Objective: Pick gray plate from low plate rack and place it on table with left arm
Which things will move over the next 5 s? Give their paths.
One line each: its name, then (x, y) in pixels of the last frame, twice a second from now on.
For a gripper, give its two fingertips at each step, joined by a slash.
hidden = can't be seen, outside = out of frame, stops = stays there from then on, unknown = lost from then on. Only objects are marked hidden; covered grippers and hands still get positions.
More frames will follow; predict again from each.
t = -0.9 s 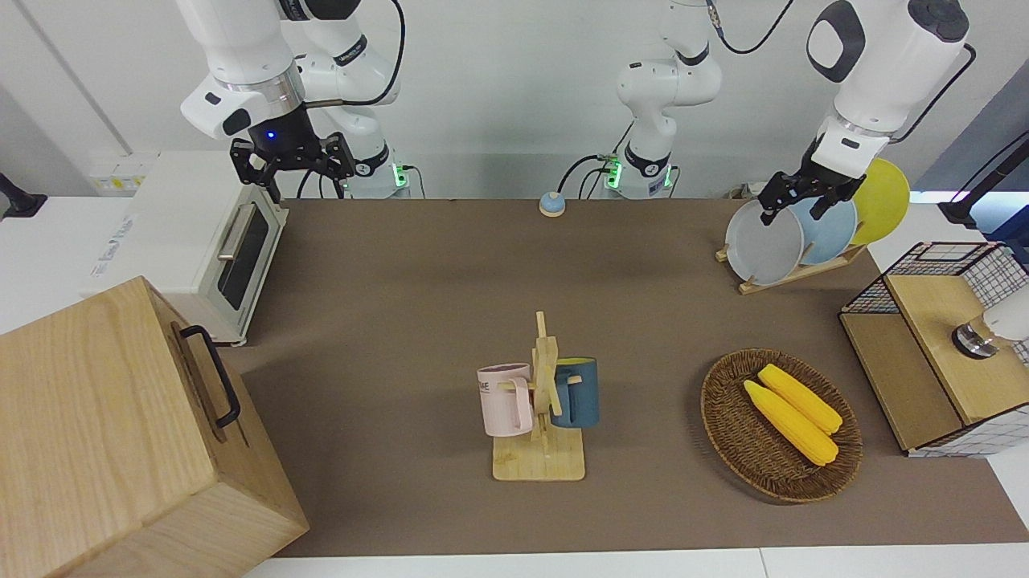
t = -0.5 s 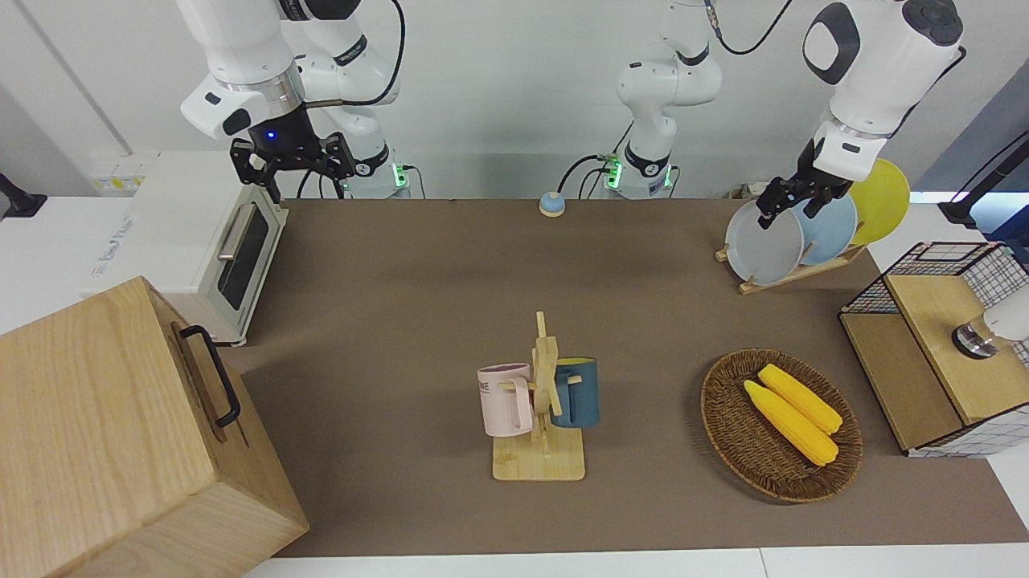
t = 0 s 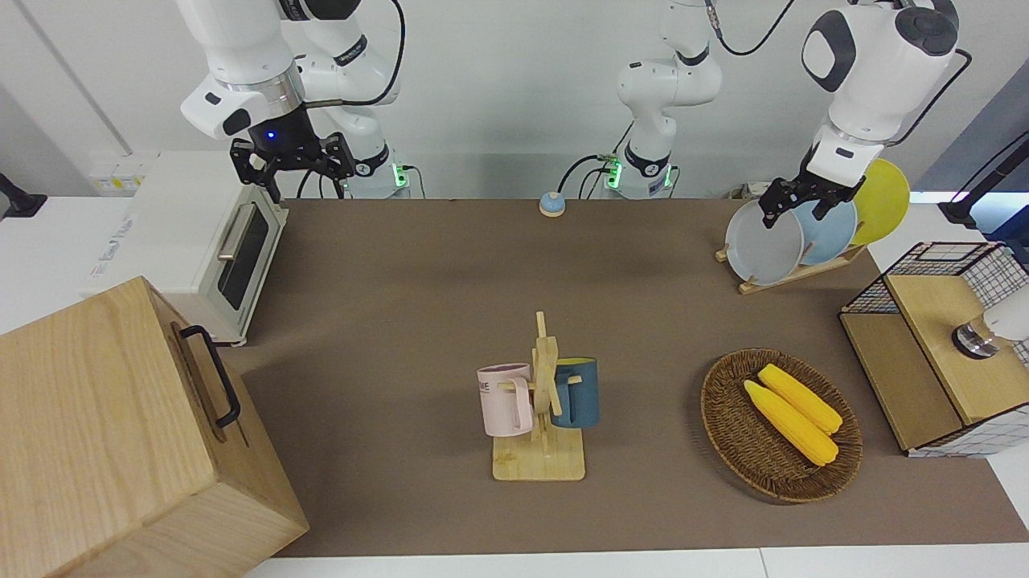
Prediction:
gray plate: (764, 242) (764, 242) (764, 242) (765, 241) (769, 239) (769, 239) (767, 235) (763, 227) (754, 225) (705, 254) (669, 273)
robot's left gripper: (771, 226)/(818, 217) (770, 222)/(817, 211) (772, 216)/(819, 206) (795, 218)/(818, 212) (803, 219)/(806, 218) (802, 219)/(805, 218) (802, 212)/(804, 212) (800, 203)/(803, 203) (755, 216)/(757, 215) (724, 252)/(726, 252) (702, 263)/(704, 262)

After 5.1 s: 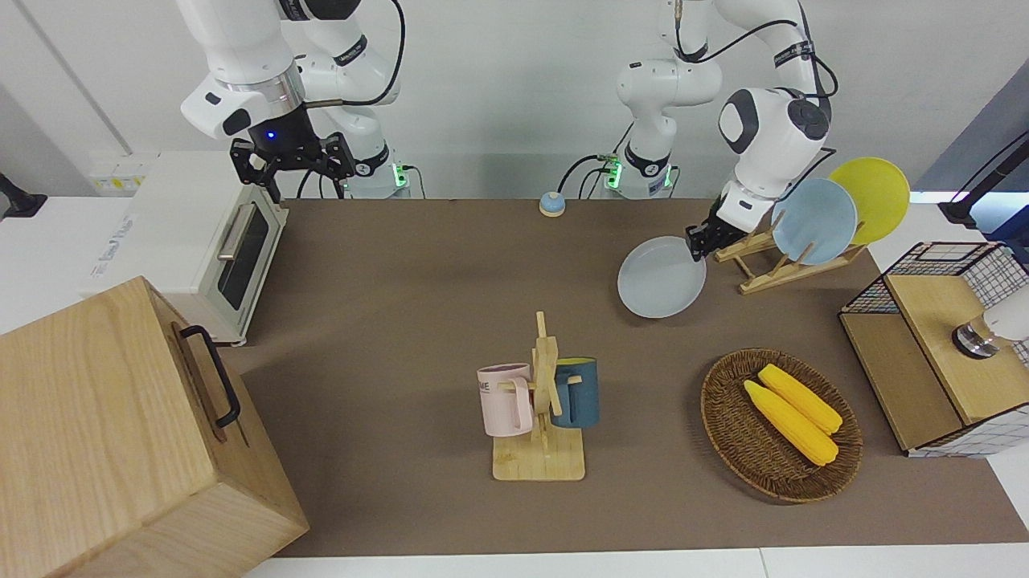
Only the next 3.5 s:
robot's left gripper: (694, 258)/(696, 258) (686, 251)/(688, 251) (677, 250)/(692, 249) (672, 249)/(706, 246) (699, 253)/(737, 247) (719, 242)/(758, 237) (751, 207)/(797, 201) (754, 174)/(803, 170)

